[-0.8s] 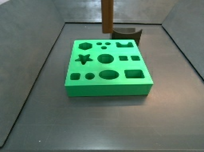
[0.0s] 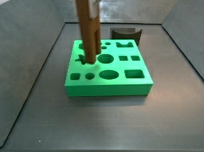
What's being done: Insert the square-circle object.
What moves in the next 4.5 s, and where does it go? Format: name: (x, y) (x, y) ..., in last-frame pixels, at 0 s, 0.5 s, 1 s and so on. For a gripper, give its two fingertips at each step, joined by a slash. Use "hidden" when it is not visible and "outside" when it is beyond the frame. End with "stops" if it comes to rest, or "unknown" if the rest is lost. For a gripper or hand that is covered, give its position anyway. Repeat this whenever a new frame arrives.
brown square-circle peg: (89, 27) (75, 40) (74, 45) (75, 45) (76, 46) (75, 48) (74, 49) (69, 54) (70, 59) (71, 64)
green shape board: (108, 66) (108, 66) (108, 66) (108, 66) (108, 66) (108, 66) (107, 66) (103, 67) (103, 68) (102, 69)
gripper: (93, 17)/(77, 15) (74, 37)/(63, 33) (70, 40)/(64, 33) (67, 41)/(67, 33) (67, 41)/(69, 33) (67, 43)/(69, 35) (64, 44)/(67, 36) (58, 50)/(62, 41) (64, 58)/(68, 50) (63, 65)/(67, 56)

